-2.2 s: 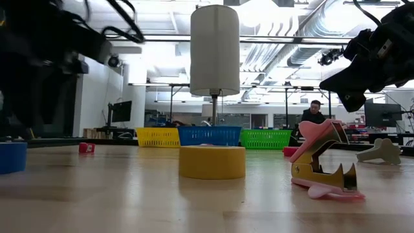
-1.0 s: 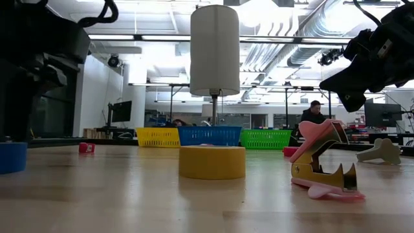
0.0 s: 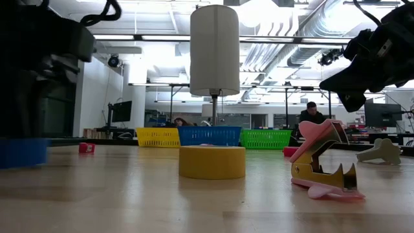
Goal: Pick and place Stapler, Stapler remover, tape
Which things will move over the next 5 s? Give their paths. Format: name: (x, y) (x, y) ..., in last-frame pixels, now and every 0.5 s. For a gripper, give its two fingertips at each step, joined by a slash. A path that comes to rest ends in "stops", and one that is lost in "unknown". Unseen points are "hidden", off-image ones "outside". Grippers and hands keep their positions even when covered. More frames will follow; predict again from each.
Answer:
blue tape roll: (20, 153) (148, 115) (185, 106) (200, 112) (200, 124) (201, 124) (200, 121) (199, 119) (199, 131) hidden hidden
robot's left gripper: (29, 146)/(27, 146) (152, 108)/(152, 108) (197, 95)/(197, 95) (193, 120)/(194, 120) (195, 122)/(195, 122) (196, 121)/(196, 121) (197, 118)/(198, 118) (195, 118)/(196, 118) (196, 127)/(196, 127) (194, 127)/(198, 127) (189, 115)/(192, 116)

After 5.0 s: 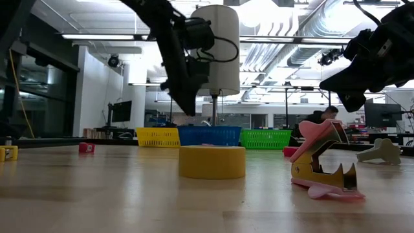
yellow tape roll: (212, 162) (212, 162) (212, 162) (212, 162) (212, 162) (212, 162) (212, 162) (206, 160) (195, 151) (195, 140) (195, 130)
robot's left gripper: (189, 115)/(192, 116) (186, 101)/(189, 101) (185, 87)/(186, 86) (197, 83)/(198, 80) (201, 129)/(205, 127) (203, 135)/(203, 132) (214, 146)/(214, 147) (210, 155)/(209, 157) (201, 136)/(201, 136) (209, 68)/(210, 68) (195, 100)/(196, 100)

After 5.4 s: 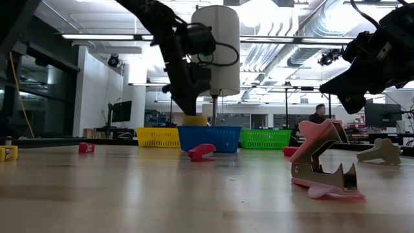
yellow tape roll: (195, 121) (201, 123) stops
robot's left gripper: (191, 118)/(192, 118) (197, 121)/(197, 121) (198, 121)/(199, 121) (188, 113)/(193, 113) (153, 95)/(155, 97) (149, 82)/(149, 83) (117, 71)/(116, 71) (128, 61)/(124, 56) (97, 93)/(91, 90) (22, 137)/(8, 132) outside
robot's right gripper: (321, 90)/(321, 90) (321, 90)/(321, 90) (321, 90)/(321, 90) (321, 90)/(321, 90) (321, 90)/(321, 90) (321, 90)/(321, 90) (321, 91)/(321, 91) (320, 89)/(320, 89) (319, 93)/(319, 93) (320, 96)/(320, 96) (321, 102)/(321, 102)

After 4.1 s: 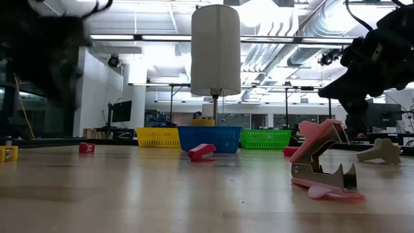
small yellow stapler: (6, 153) (6, 153) (6, 153) (6, 153) (6, 153) (6, 153) (8, 153) (13, 153) (14, 153) (14, 153) (18, 153)
robot's left gripper: (77, 109)/(68, 106) (11, 137)/outside (3, 139)/outside outside outside (4, 162)/outside (4, 165)/outside outside (2, 166)/outside (13, 164)/outside (26, 162)/(3, 166)

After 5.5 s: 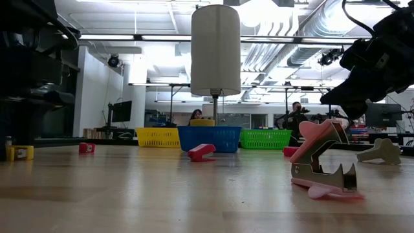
small yellow stapler: (20, 153) (28, 153) (105, 96) (150, 73) (162, 75) (165, 78) stops
robot's left gripper: (21, 163)/outside (27, 160)/(21, 161) (125, 98)/(124, 99) (153, 66)/(152, 68) (165, 77)/(166, 80) (167, 80)/(167, 82) stops
robot's right gripper: (322, 102)/(322, 102) (322, 102)/(322, 102) (313, 89)/(313, 89) (298, 74)/(297, 76) (251, 79)/(253, 83) (183, 73)/(192, 79) (164, 80)/(175, 85) (166, 78)/(176, 84) (163, 75)/(172, 80) (165, 77)/(170, 80) (165, 77)/(168, 79)

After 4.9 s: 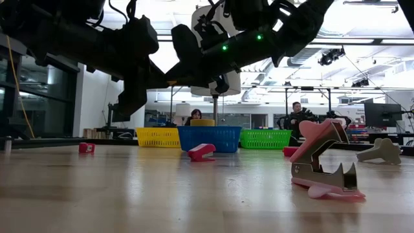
small yellow stapler: (167, 80) (167, 80) (169, 85) (200, 110) (245, 114) (267, 122) (274, 128) (273, 138) hidden hidden hidden
robot's left gripper: (168, 80)/(168, 83) (168, 80)/(168, 83) (166, 80)/(167, 89) (158, 78)/(159, 88) (159, 79)/(161, 88) (161, 79)/(162, 89) (162, 80)/(163, 89) (162, 80)/(163, 89) (162, 80)/(163, 89) (164, 81)/(165, 90) (155, 84)/(152, 87)
robot's right gripper: (165, 77)/(169, 79) (165, 78)/(168, 80) (166, 82)/(170, 84) (196, 104)/(200, 105) (247, 113)/(250, 111) (267, 122)/(269, 120) (272, 127)/(276, 126) (271, 129)/(277, 126) (287, 108)/(293, 106) (302, 118)/(307, 116) (318, 136)/(321, 133)

